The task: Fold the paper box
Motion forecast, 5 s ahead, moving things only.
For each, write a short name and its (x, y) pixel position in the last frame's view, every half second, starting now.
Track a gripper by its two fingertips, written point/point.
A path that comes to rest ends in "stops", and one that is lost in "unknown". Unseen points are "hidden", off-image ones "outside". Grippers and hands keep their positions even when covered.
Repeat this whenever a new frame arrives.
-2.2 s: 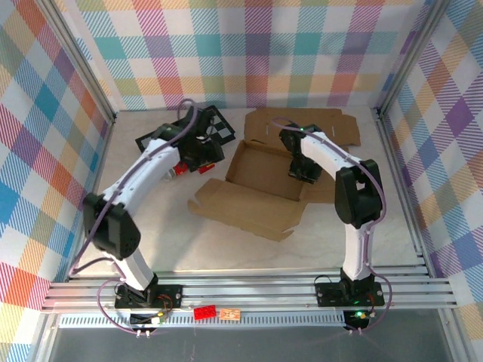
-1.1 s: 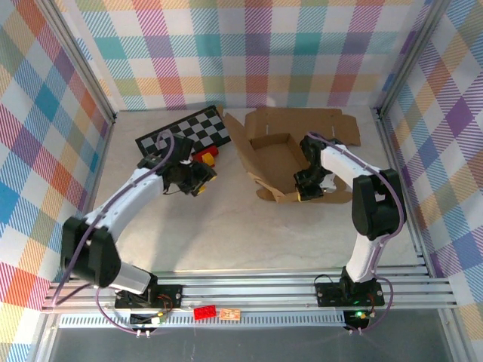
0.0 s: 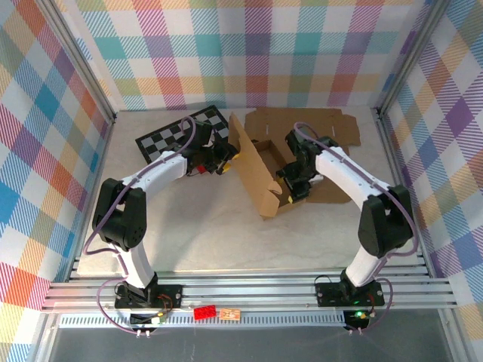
brown cardboard box with lid: (266, 171) (266, 171) (265, 171) (269, 166) (272, 163) (275, 168) (278, 174) (280, 178) (277, 176) (264, 171) (251, 169)
robot's left gripper: (231, 165)/(238, 156) (231, 166)/(237, 158) (230, 168)/(237, 159) (229, 168)/(236, 160) (221, 165)/(231, 155) (208, 171)/(219, 162) (208, 181)/(225, 179) (222, 172)/(239, 177) (232, 171)/(232, 171) (215, 169)/(215, 169) (202, 169)/(202, 169)
robot's right gripper: (281, 184)/(290, 198) (263, 137)/(280, 143) (242, 152)/(254, 152) (245, 153)/(246, 153) (258, 135)/(259, 135) (277, 121)/(278, 122) (282, 134)/(283, 135) (282, 137)/(282, 138) (273, 131)/(281, 141) (289, 101)/(308, 109) (296, 142)/(312, 141)

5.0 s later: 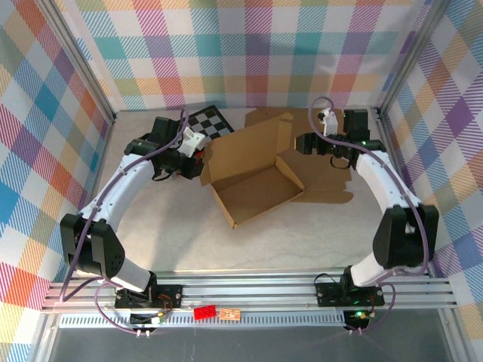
brown cardboard box with lid: (251, 169) (250, 169) (248, 168) (242, 169) (242, 172) (246, 178) (247, 183) (247, 185) (248, 186) stops
robot's left gripper: (202, 169)/(202, 169) (200, 167)/(200, 167) (199, 164)/(199, 164) (197, 158)/(197, 158) (201, 154)/(201, 154) (204, 163)/(204, 163) (206, 167)/(206, 167) stops
robot's right gripper: (295, 142)/(311, 140) (283, 131)/(297, 129) (281, 131)/(288, 130) (280, 138)/(280, 138) (281, 151)/(281, 151) (278, 155)/(283, 155) (270, 158)/(292, 160) (289, 150)/(311, 160) (301, 138)/(314, 153) (288, 158)/(298, 173) (283, 163)/(290, 176)

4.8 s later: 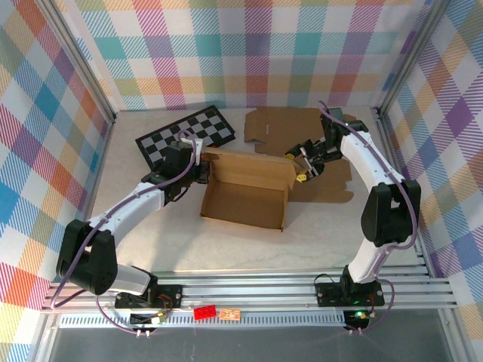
brown cardboard box with lid: (246, 189) (244, 189) (242, 192) (241, 196) (239, 195) (239, 195) (239, 195) (239, 196) (241, 198) (243, 201) (245, 203)
robot's left gripper: (208, 166)/(208, 166) (208, 165)/(208, 165) (209, 169)/(212, 169) (205, 185)/(208, 185) (198, 196)/(208, 194) (179, 200)/(191, 194) (180, 162)/(193, 155) (191, 182)/(202, 177) (190, 191)/(202, 186) (193, 188)/(205, 183) (200, 193)/(208, 189)
robot's right gripper: (285, 162)/(294, 176) (279, 164)/(286, 176) (279, 172)/(284, 180) (277, 178)/(283, 184) (279, 184)/(285, 189) (279, 184)/(285, 190) (278, 182)/(286, 188) (277, 186)/(285, 192) (278, 190)/(290, 198) (279, 198)/(291, 204) (279, 199)/(289, 204)

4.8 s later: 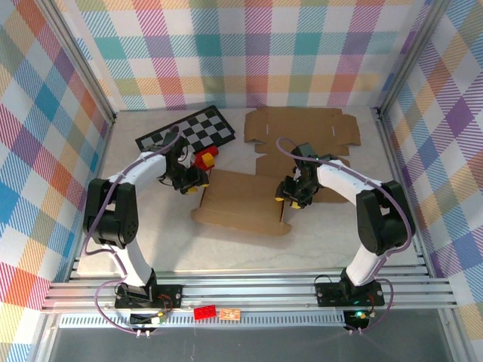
brown cardboard box with lid: (243, 202) (247, 205) (251, 207) (253, 208) (255, 207) (254, 204) (253, 202) (252, 200) (253, 200) (252, 208) (252, 216)
robot's left gripper: (198, 190)/(207, 186) (203, 194)/(209, 191) (206, 205)/(213, 202) (210, 208)/(216, 204) (214, 205)/(215, 204) (212, 205)/(213, 205) (210, 206)/(211, 205) (202, 200)/(210, 197) (218, 158)/(227, 160) (239, 192)/(245, 207) (234, 198)/(238, 220)
robot's right gripper: (279, 199)/(290, 204) (280, 199)/(290, 204) (287, 198)/(300, 205) (284, 198)/(298, 206) (284, 194)/(299, 205) (280, 194)/(294, 205) (276, 186)/(285, 197) (277, 186)/(282, 196) (281, 190)/(286, 202) (283, 202)/(287, 216) (283, 212)/(287, 226)

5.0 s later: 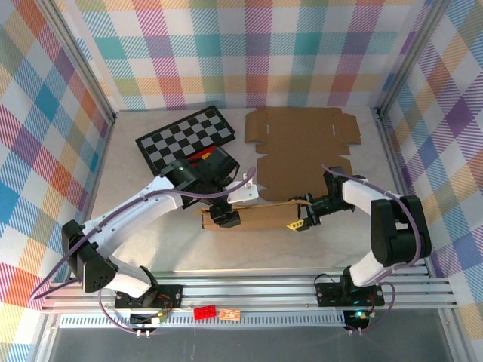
brown cardboard box with lid: (252, 216) (255, 216) (260, 211) (261, 208) (262, 207) (262, 207) (261, 208) (256, 211) (248, 213) stops
robot's left gripper: (234, 198)/(238, 220) (234, 206)/(237, 227) (239, 205)/(242, 222) (240, 204)/(245, 219) (241, 203)/(247, 218) (241, 202)/(247, 218) (241, 202)/(247, 217) (235, 205)/(240, 219) (227, 208)/(231, 222) stops
robot's right gripper: (283, 212)/(287, 226) (286, 212)/(290, 225) (298, 201)/(303, 220) (329, 181)/(334, 200) (295, 193)/(305, 209) (291, 196)/(298, 208) (293, 192)/(305, 206) (305, 176)/(320, 175) (295, 188)/(307, 184) (293, 189)/(301, 186) (294, 189)/(298, 188)

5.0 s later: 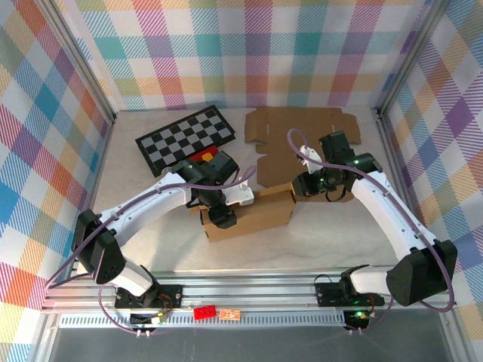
robot's left gripper: (226, 207)/(231, 222) (227, 207)/(231, 221) (228, 206)/(233, 220) (228, 204)/(234, 218) (227, 198)/(235, 214) (224, 198)/(235, 215) (218, 184)/(236, 206) (185, 186)/(203, 192) (182, 215)/(199, 219) (191, 215)/(202, 217) (196, 215)/(200, 216)

